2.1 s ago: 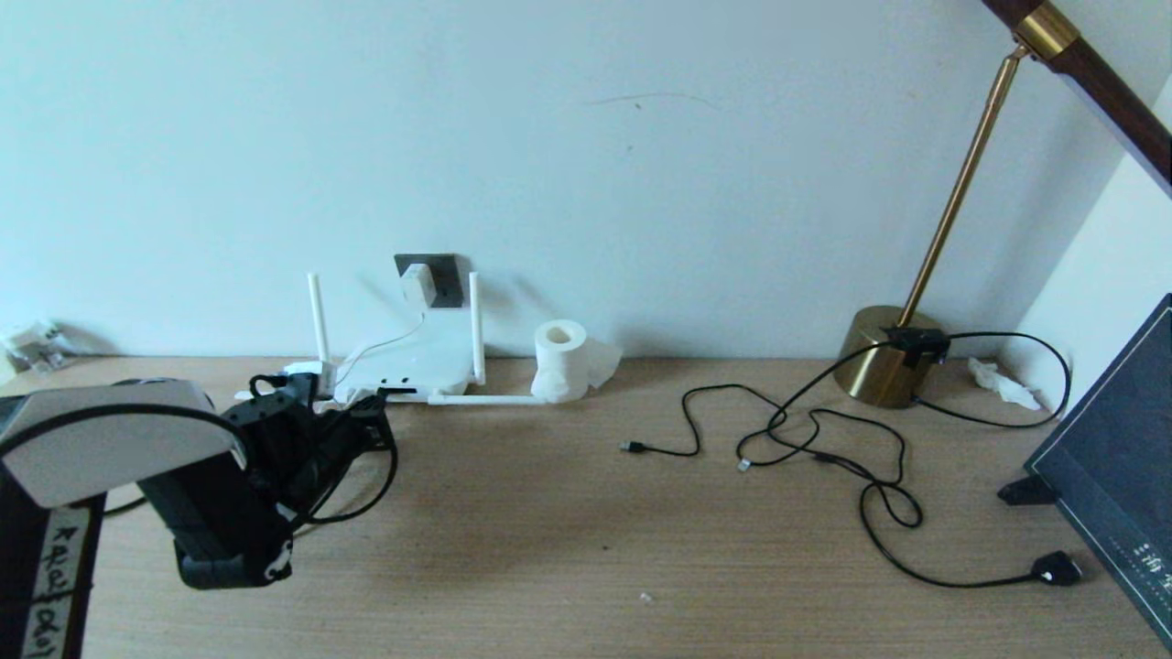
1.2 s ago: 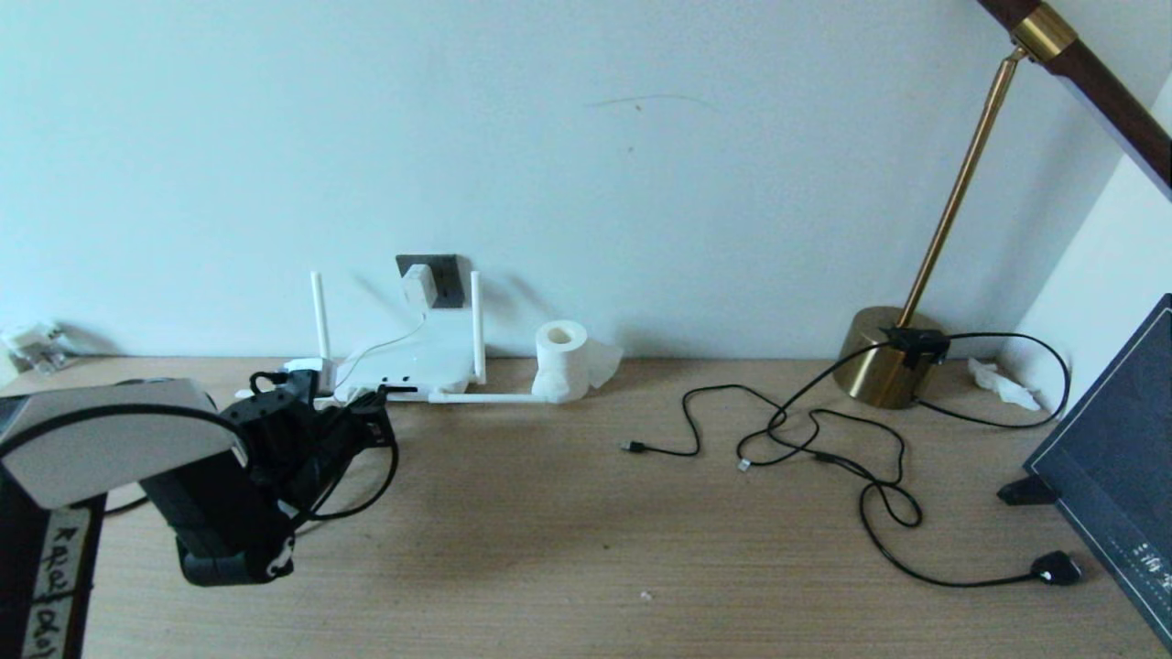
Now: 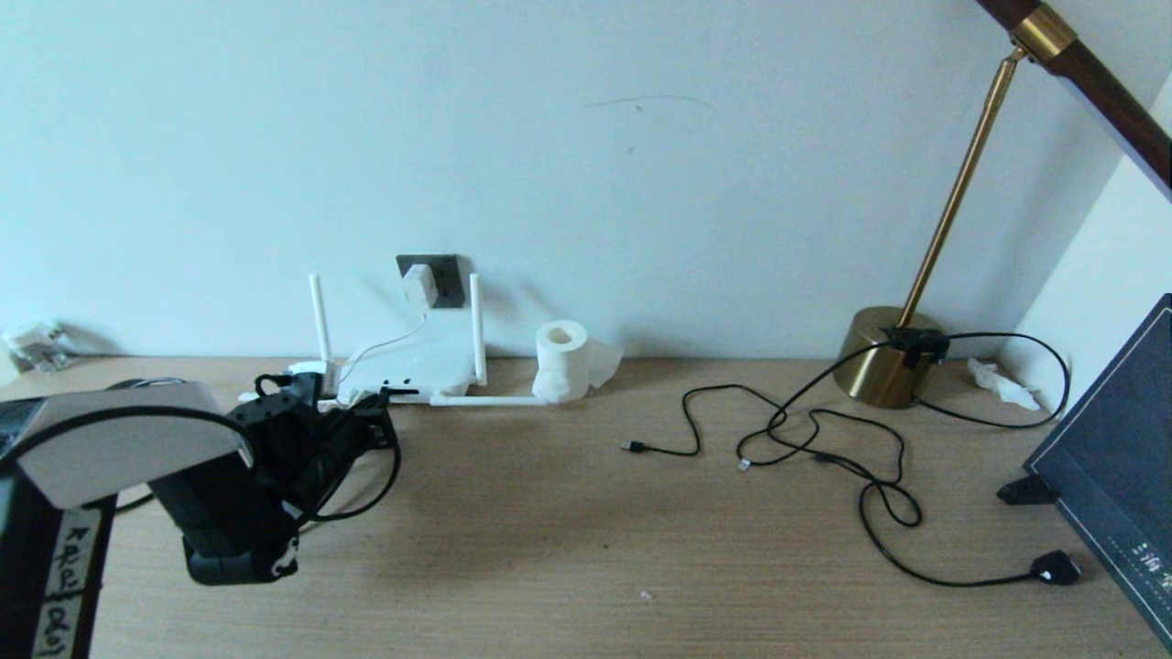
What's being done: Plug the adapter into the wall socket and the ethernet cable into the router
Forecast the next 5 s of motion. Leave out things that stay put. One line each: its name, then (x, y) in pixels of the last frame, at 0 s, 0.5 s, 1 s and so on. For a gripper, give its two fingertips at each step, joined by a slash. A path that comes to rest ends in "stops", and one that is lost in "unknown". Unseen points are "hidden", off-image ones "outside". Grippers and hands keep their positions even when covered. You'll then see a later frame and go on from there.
robot's left gripper: (381, 396)/(385, 396) (382, 397)/(386, 397) (383, 397)/(387, 397) (384, 395)/(388, 395) (373, 398)/(399, 397) (360, 407)/(410, 405) (352, 416)/(413, 414) (342, 415)/(412, 415) (293, 324)/(319, 324) (177, 498)/(182, 499) outside

